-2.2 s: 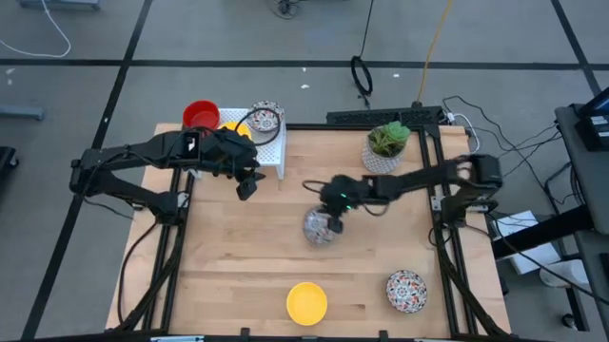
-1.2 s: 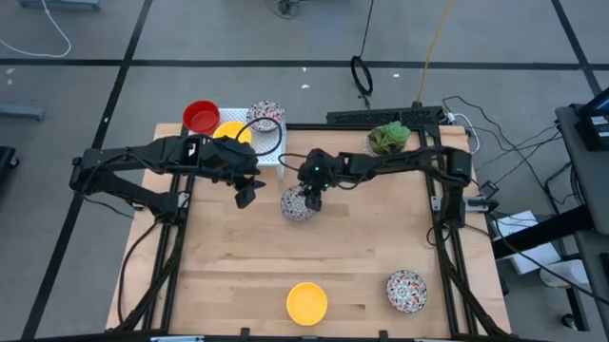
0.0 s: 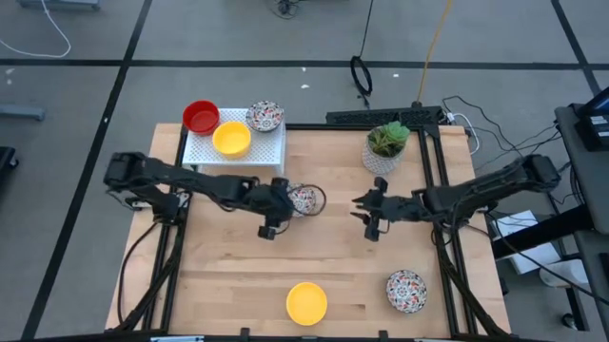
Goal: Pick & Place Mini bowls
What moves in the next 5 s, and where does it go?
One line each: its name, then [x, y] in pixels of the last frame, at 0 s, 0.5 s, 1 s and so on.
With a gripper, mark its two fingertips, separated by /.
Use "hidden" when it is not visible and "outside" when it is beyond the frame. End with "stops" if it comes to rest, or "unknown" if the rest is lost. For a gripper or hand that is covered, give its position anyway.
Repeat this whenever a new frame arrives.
floral patterned mini bowl: [298, 200] [297, 199] [295, 186] [287, 140] [267, 108] [265, 111] [264, 112] stops
robot's left gripper: [292, 207]/[289, 218] [293, 206]/[291, 216] [297, 211]/[297, 212] [293, 157]/[293, 159] [268, 122]/[268, 123] [269, 124]/[270, 126] [269, 124]/[270, 127] [266, 119]/[270, 127] [278, 145]/[284, 155] [286, 176]/[288, 186] [287, 180]/[289, 190]
robot's right gripper: [350, 212]/[352, 202] [350, 215]/[352, 205] [350, 215]/[352, 205] [351, 216]/[353, 205] [351, 215]/[353, 205] [351, 215]/[353, 205] [351, 216]/[353, 205] [351, 216]/[353, 205] [355, 222]/[357, 213] [382, 273]/[381, 263] [395, 281]/[393, 272]

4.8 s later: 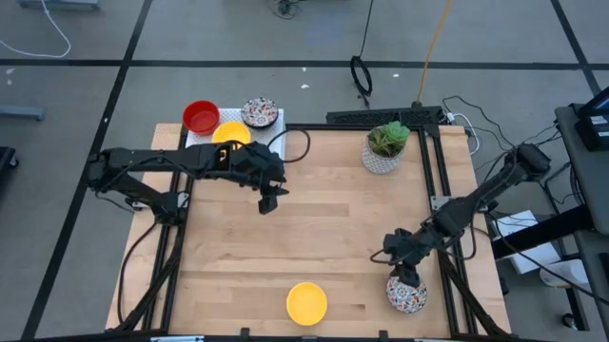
floral patterned mini bowl: [406, 291] [406, 284] [395, 284] [362, 255] [329, 230] [317, 219] stops
robot's left gripper: [287, 181]/[289, 191] [287, 178]/[289, 188] [287, 179]/[289, 188] [287, 180]/[288, 187] [278, 184]/[280, 191] [276, 192]/[277, 199] [276, 194]/[278, 201] [276, 194]/[278, 201] [287, 204]/[286, 212] [300, 216]/[298, 225] [310, 233]/[303, 247]
robot's right gripper: [391, 278]/[390, 269] [400, 280]/[399, 271] [389, 275]/[389, 275] [356, 239]/[356, 239] [319, 215]/[319, 214] [315, 204]/[315, 203] [312, 203]/[312, 202] [310, 204]/[310, 198] [322, 201]/[323, 192] [342, 213]/[342, 204] [348, 215]/[348, 206]

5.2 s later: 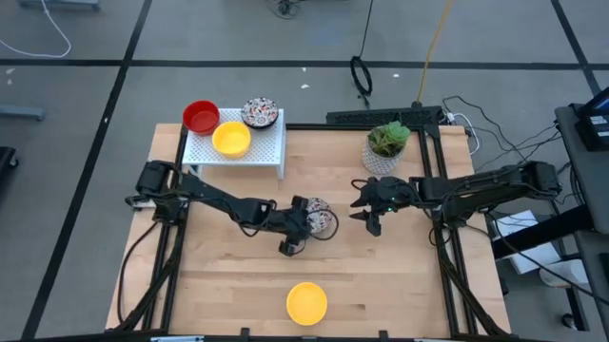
floral patterned mini bowl: [315, 216] [296, 176] [276, 136] [264, 111] [261, 109] stops
robot's left gripper: [312, 223]/[308, 235] [306, 228]/[306, 229] [301, 185]/[301, 186] [270, 120]/[271, 121] [263, 118]/[264, 119] [267, 120]/[267, 120] [268, 117]/[269, 119] [262, 111]/[268, 119] [275, 138]/[278, 149] [285, 213]/[285, 224] [293, 256]/[294, 265]

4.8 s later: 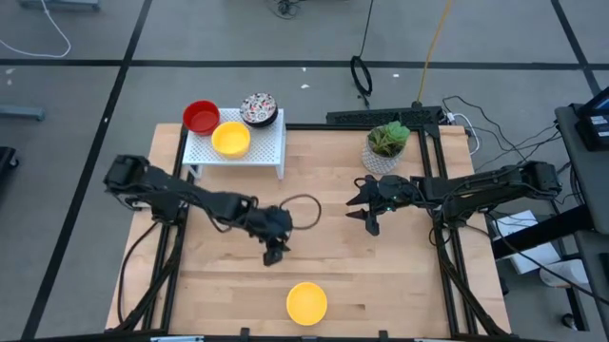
yellow mini bowl: [306, 303] [306, 303] [306, 303] [304, 301] [301, 298] [296, 293] [288, 247] [266, 165] [236, 142] [230, 138] [230, 138]
robot's left gripper: [289, 240]/[290, 249] [298, 271]/[298, 280] [300, 279]/[300, 289] [298, 278]/[299, 287] [296, 282]/[297, 292] [299, 283]/[299, 283] [295, 230]/[295, 230] [260, 141]/[260, 141] [221, 115]/[223, 116] [214, 112]/[216, 113] [204, 109]/[206, 110]

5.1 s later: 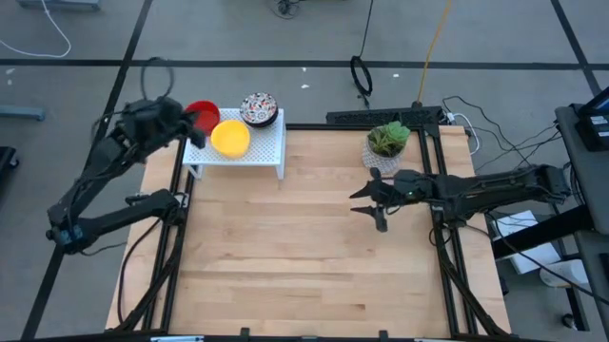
robot's left gripper: [200, 110]/[202, 111] [181, 126]/[183, 127] [178, 142]/[179, 143] [205, 144]/[206, 145] [220, 145]/[220, 146] [236, 174]/[236, 176] [240, 180]/[240, 181] stops
robot's right gripper: [350, 208]/[349, 198] [365, 192]/[366, 181] [370, 192]/[372, 182] [370, 196]/[371, 186] stops

